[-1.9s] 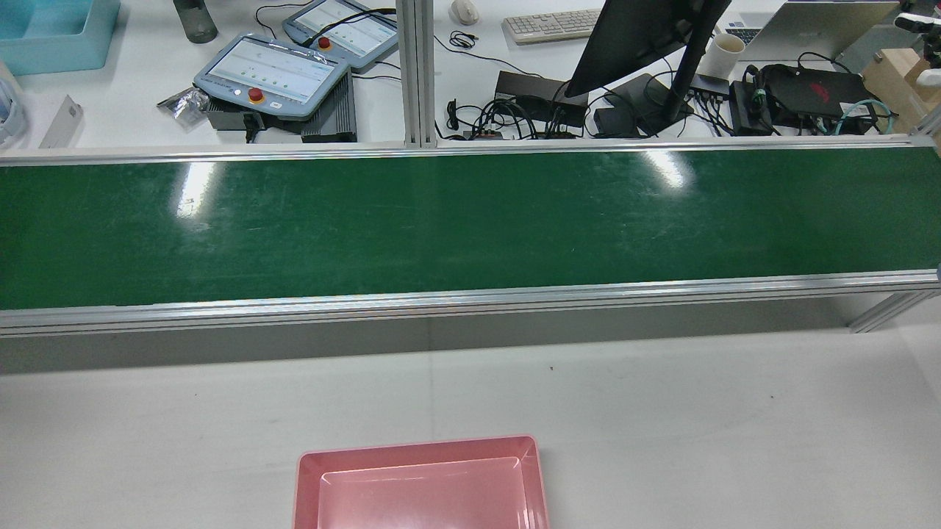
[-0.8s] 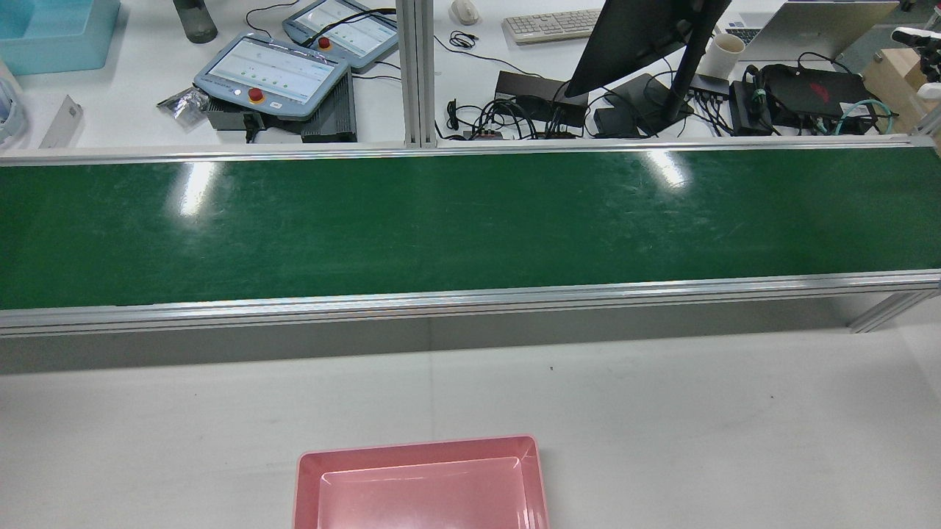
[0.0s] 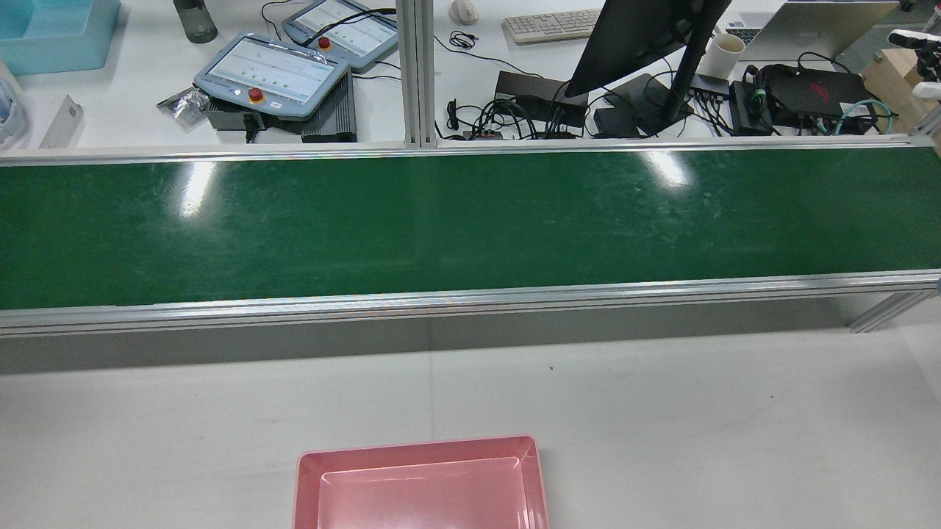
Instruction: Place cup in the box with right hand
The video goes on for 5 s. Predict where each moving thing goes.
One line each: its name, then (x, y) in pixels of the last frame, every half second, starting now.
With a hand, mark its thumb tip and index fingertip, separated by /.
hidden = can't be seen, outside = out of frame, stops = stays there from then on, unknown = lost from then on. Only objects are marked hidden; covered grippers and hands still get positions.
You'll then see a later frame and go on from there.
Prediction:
light blue plastic cup: hidden (3, 197) (17, 184) (42, 177) (81, 175) (130, 173) (172, 172) (215, 170) (257, 169) (298, 168) (339, 167)
right robot hand: (915, 91)/(890, 37) (911, 92)/(890, 38) (904, 90)/(885, 41) (899, 90)/(884, 43) (902, 93)/(883, 42) (894, 88)/(880, 41) (895, 82)/(874, 43) (879, 90)/(867, 45) (863, 98)/(860, 48) (868, 97)/(854, 50) (877, 93)/(847, 53)

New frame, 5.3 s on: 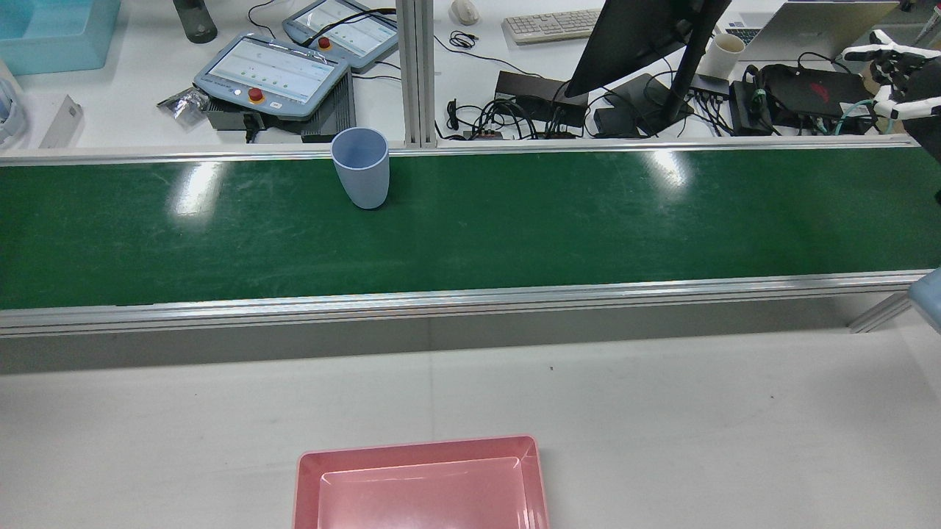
light blue plastic cup: (362, 166) (402, 164) (442, 163) (481, 162) (522, 161) (563, 161) (604, 160) (641, 159) (678, 159) (715, 158) (750, 158)
right robot hand: (882, 91)/(844, 54) (873, 93)/(839, 56) (860, 100)/(834, 57) (848, 107)/(829, 57) (843, 115)/(825, 61) (842, 124)/(820, 65) (841, 131)/(815, 70) (837, 122)/(806, 76) (820, 125)/(793, 81) (787, 152)/(770, 91) (760, 191)/(733, 122)

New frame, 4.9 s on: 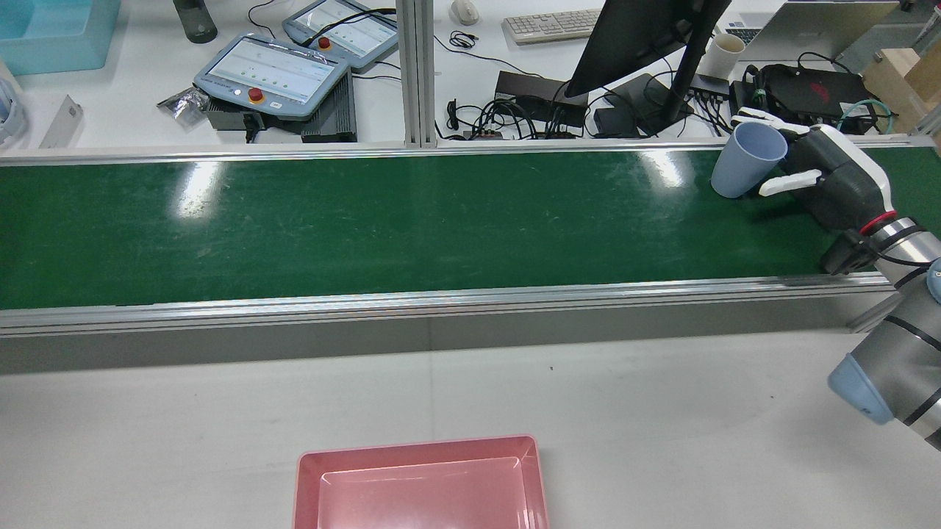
light blue plastic cup: (748, 157) (759, 159) (769, 161) (791, 100) (684, 157) (577, 308) (484, 471) (476, 498) (477, 511) (478, 523) hidden
right robot hand: (762, 191)/(734, 119) (750, 189)/(731, 140) (738, 187)/(728, 161) (750, 133)/(739, 118) (645, 202)/(631, 185) (565, 353)/(529, 326) (506, 514)/(442, 475) (498, 528)/(424, 483) (497, 528)/(413, 476) (504, 515)/(414, 458) (600, 364)/(538, 326)

